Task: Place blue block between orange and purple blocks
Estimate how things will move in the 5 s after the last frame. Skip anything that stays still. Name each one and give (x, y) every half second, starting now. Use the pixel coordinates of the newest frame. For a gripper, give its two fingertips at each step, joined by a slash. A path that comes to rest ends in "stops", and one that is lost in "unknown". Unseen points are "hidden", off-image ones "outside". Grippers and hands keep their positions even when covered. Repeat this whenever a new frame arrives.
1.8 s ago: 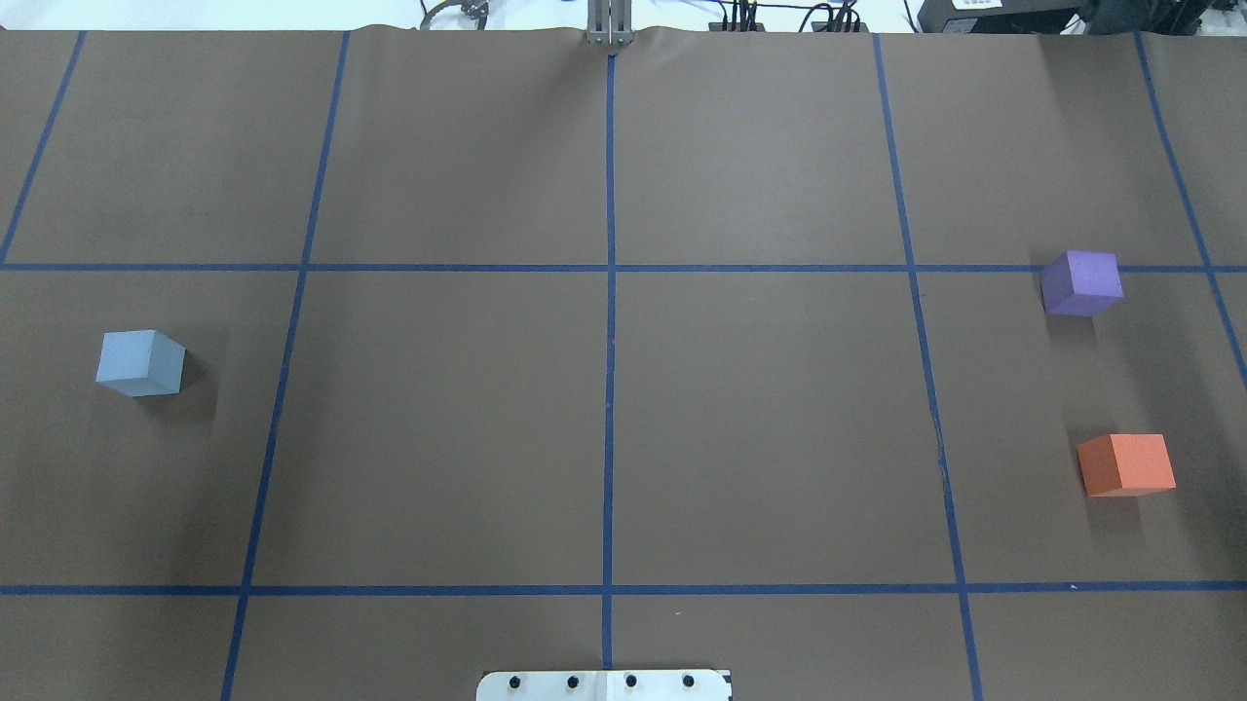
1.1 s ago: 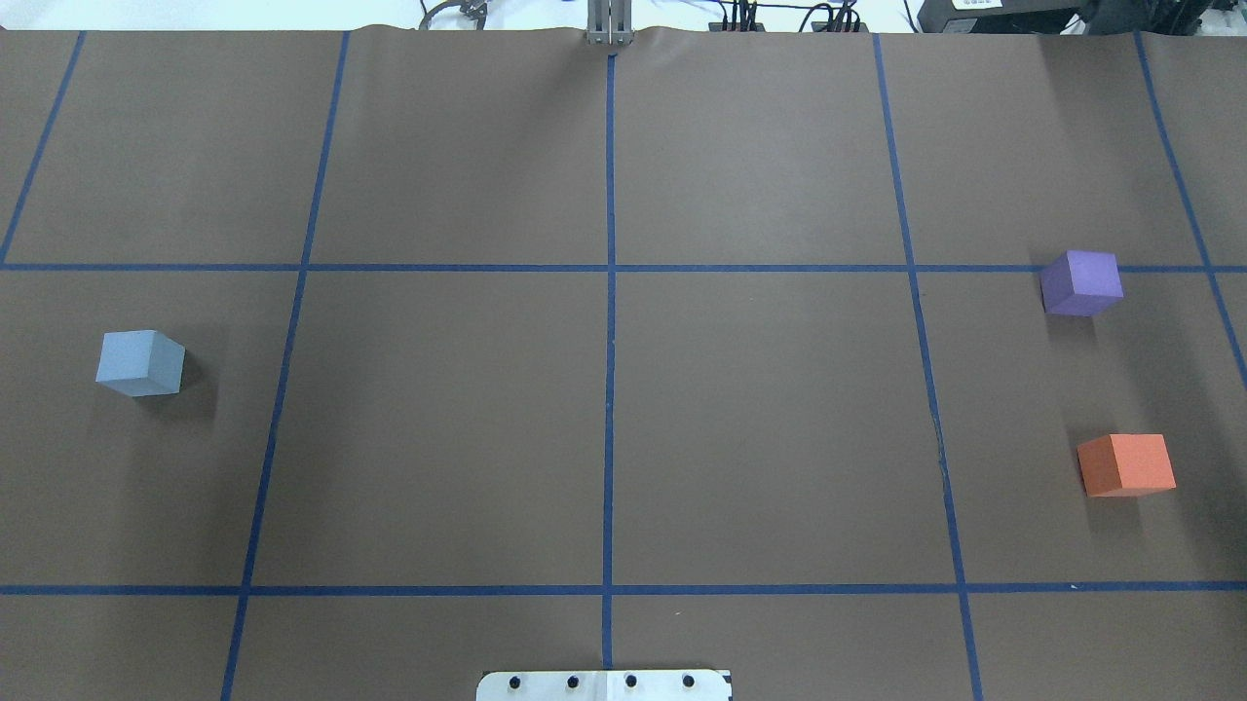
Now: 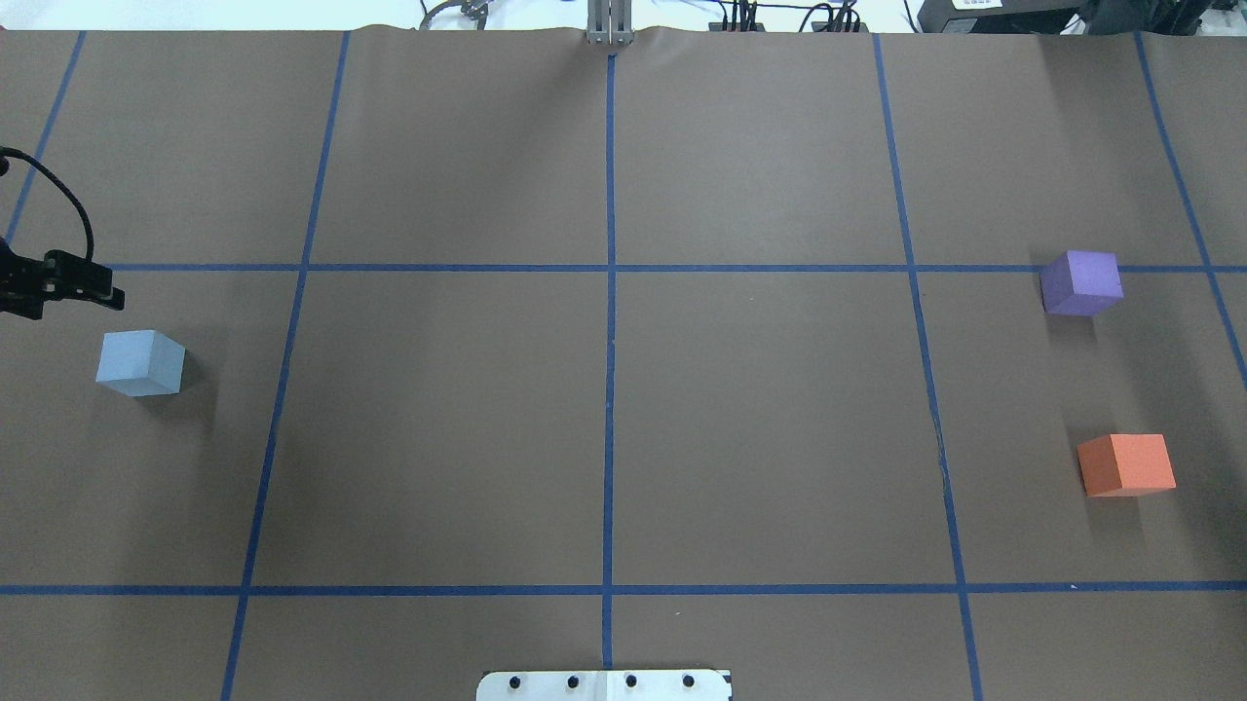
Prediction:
light blue block: (140, 362) (140, 362) (140, 362) (164, 359) (254, 349) (343, 339) (464, 331) (598, 329) (621, 333) (620, 345) (620, 345)
robot's left gripper: (59, 316)/(135, 311) (86, 345)/(162, 345) (95, 365)/(171, 367) (103, 372)/(175, 374) (132, 367)/(178, 369) (205, 324)/(255, 324) (455, 347)/(500, 340) (595, 330)/(638, 324) (600, 346)/(641, 343) (584, 350)/(644, 347) (568, 301)/(643, 292)
robot's right gripper: outside outside outside outside outside outside outside outside outside outside (1167, 84)/outside

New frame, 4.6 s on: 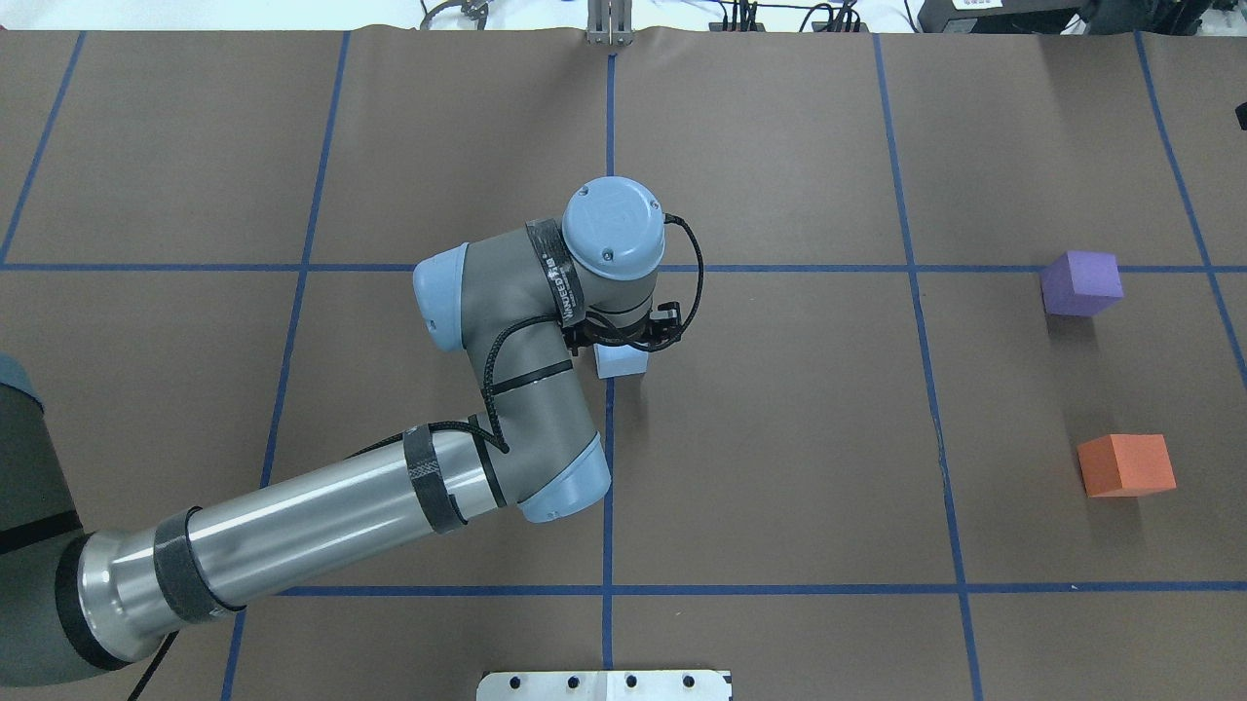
light blue block: (620, 345) (620, 345) (620, 345) (620, 345) (620, 345) (620, 345) (620, 344) (623, 340) (709, 289) (849, 229) (1115, 257)
robot's left gripper: (580, 345)/(644, 342) (550, 281)/(627, 268) (367, 241)/(444, 229) (166, 235)/(248, 229) (12, 225)/(98, 230) outside/(46, 242) outside/(45, 244) outside/(48, 244) outside outside outside
robot's right gripper: (1240, 124)/outside (1122, 85)/(1225, 99) (836, 185)/(945, 190) (619, 267)/(711, 263) (581, 306)/(659, 298) (586, 328)/(658, 316) (588, 345)/(654, 333) (599, 347)/(641, 340) (650, 297)/(698, 292) (893, 216)/(943, 214) (1085, 258)/(1134, 251)

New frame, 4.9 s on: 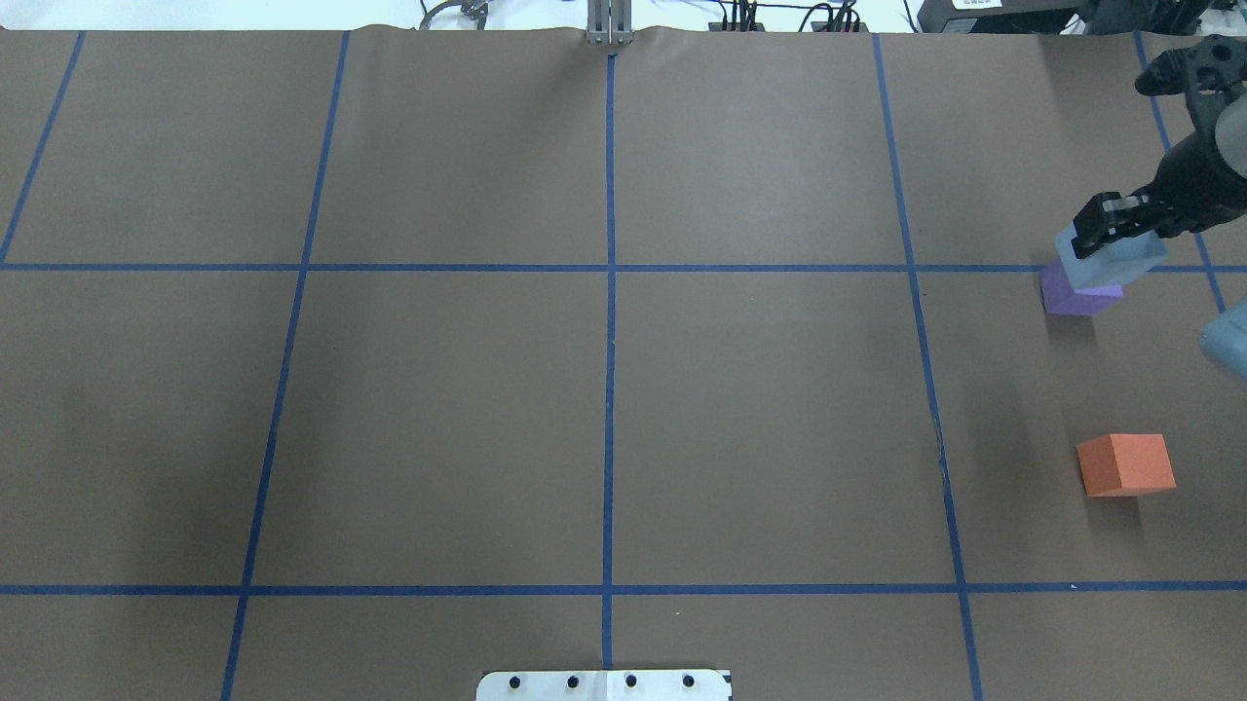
light blue block: (1111, 253) (1137, 278) (1115, 320) (1105, 351) (1110, 370) stops
robot's right gripper: (1069, 249)/(1119, 243) (1105, 290)/(1152, 285) (1075, 324)/(1119, 320) (1077, 353)/(1121, 349) (1081, 370)/(1125, 367) (1073, 376)/(1142, 371) (1078, 350)/(1152, 343) (1218, 262)/outside outside outside outside

